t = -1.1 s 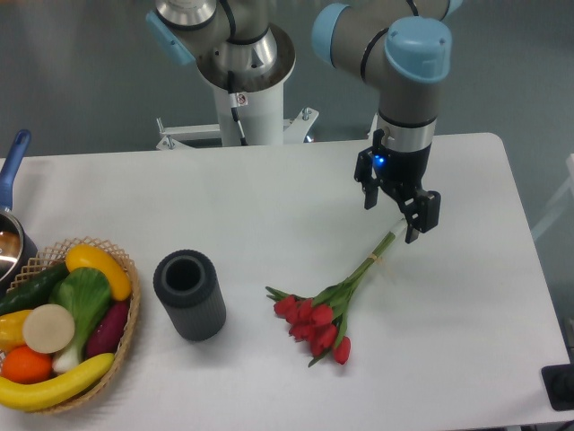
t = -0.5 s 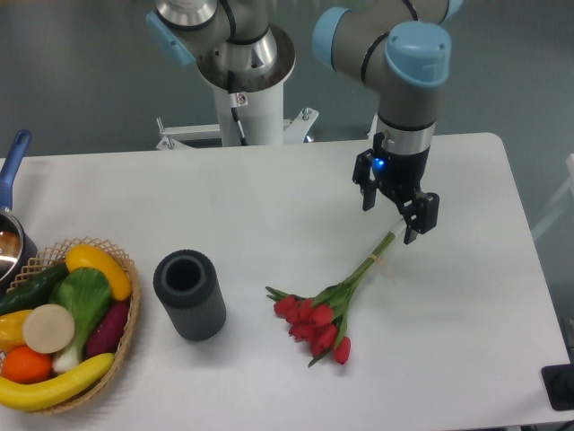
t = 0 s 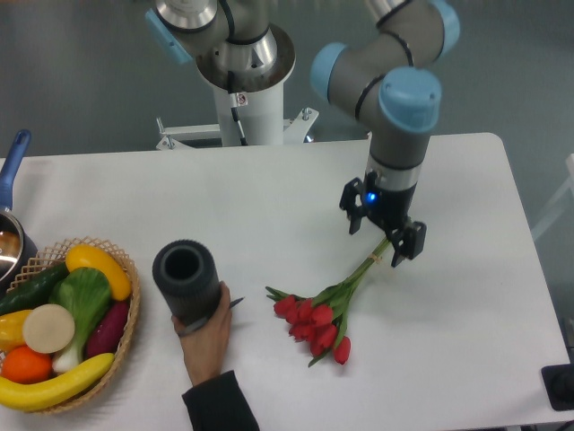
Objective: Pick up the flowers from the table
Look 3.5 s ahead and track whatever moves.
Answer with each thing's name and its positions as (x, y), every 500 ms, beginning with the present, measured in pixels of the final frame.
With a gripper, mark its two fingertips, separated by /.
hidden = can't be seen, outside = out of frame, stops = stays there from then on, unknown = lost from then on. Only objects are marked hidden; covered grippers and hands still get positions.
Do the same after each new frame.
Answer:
dark grey cylindrical vase: (188, 284) (196, 268) (200, 259) stops
gripper: (395, 260)/(356, 231) (380, 283)/(343, 253) (370, 291)/(333, 263) (365, 295)/(330, 267) (358, 293)/(337, 276) (352, 289)/(343, 282) (359, 290)/(351, 284) (373, 294)/(363, 288)

